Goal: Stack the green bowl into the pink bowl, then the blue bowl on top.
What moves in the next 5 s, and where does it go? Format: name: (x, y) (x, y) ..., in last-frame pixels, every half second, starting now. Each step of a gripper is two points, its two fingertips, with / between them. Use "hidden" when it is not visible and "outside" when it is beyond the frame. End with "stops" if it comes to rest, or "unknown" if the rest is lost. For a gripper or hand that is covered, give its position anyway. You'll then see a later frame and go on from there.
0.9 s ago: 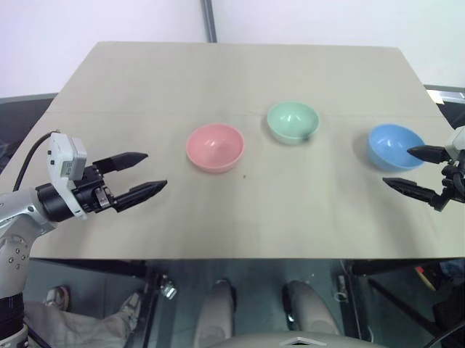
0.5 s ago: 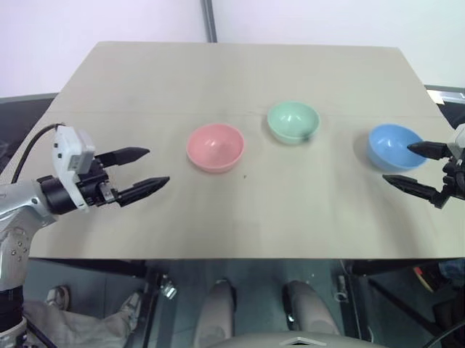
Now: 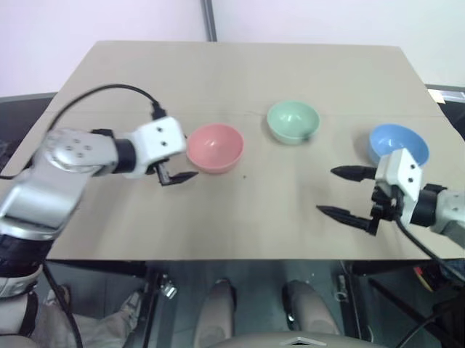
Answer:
pink bowl: (215, 148) (214, 142) (228, 151) (242, 159) (246, 165) (246, 165) (246, 165) (254, 165) (251, 165) (248, 165) (252, 165)
green bowl: (293, 123) (293, 123) (291, 122) (290, 121) (283, 120) (294, 115) (253, 130) (256, 160) (252, 160) (248, 160) (253, 160)
blue bowl: (397, 148) (397, 148) (395, 147) (393, 146) (388, 142) (388, 142) (388, 142) (399, 148) (379, 134) (360, 120) (279, 141)
left gripper: (185, 144)/(198, 173) (206, 152)/(209, 165) (210, 154)/(211, 173) (215, 155)/(214, 180) (211, 155)/(214, 185) (198, 159)/(203, 189) (209, 152)/(212, 181) (217, 149)/(219, 178) (225, 151)/(227, 180) (234, 152)/(235, 181) (221, 153)/(224, 181)
right gripper: (330, 170)/(316, 207) (319, 170)/(304, 207) (321, 152)/(306, 187) (322, 135)/(308, 168) (291, 123)/(286, 154) (288, 137)/(286, 143) (254, 156)/(249, 166) (297, 117)/(290, 142) (322, 127)/(315, 144) (346, 138)/(339, 146) (273, 142)/(267, 161)

